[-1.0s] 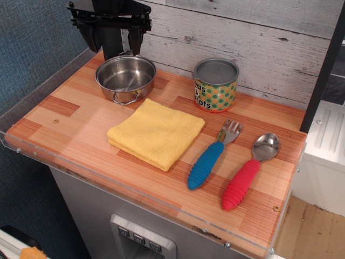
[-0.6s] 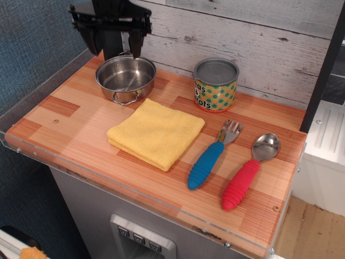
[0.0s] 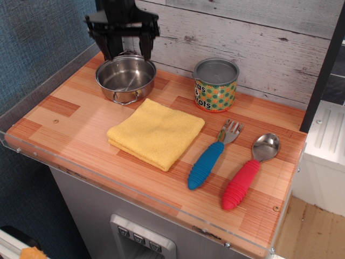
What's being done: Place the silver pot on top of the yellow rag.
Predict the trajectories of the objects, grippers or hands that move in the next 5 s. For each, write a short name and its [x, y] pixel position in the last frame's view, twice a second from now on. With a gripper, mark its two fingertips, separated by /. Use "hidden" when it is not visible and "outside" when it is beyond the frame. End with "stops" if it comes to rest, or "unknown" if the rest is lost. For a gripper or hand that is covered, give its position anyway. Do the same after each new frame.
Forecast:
silver pot: [126, 79] [126, 79] [126, 79] [125, 79] [123, 79] [120, 78] [115, 73] [117, 75] [124, 80] [141, 93] [151, 104]
black robot gripper: [111, 60]/[147, 61] [127, 69]/[161, 69] [137, 81]/[170, 82] [140, 85]/[167, 88] [142, 86]/[159, 89] [143, 85]/[152, 88] [139, 77]/[147, 80] [142, 79]/[150, 83] [151, 89]/[159, 92] [167, 102]/[175, 106] [177, 115]/[185, 119]

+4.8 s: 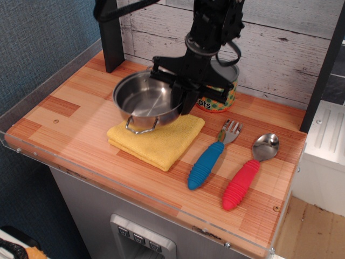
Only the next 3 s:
silver pot: [150, 100] [154, 110] [157, 119] [160, 122] stops
black robot gripper: [176, 111]/[184, 115] [179, 121]/[188, 125] [182, 130]/[191, 135] [173, 128]/[196, 134] [162, 112]/[202, 120] [139, 88]/[182, 92] [99, 75]/[142, 73]

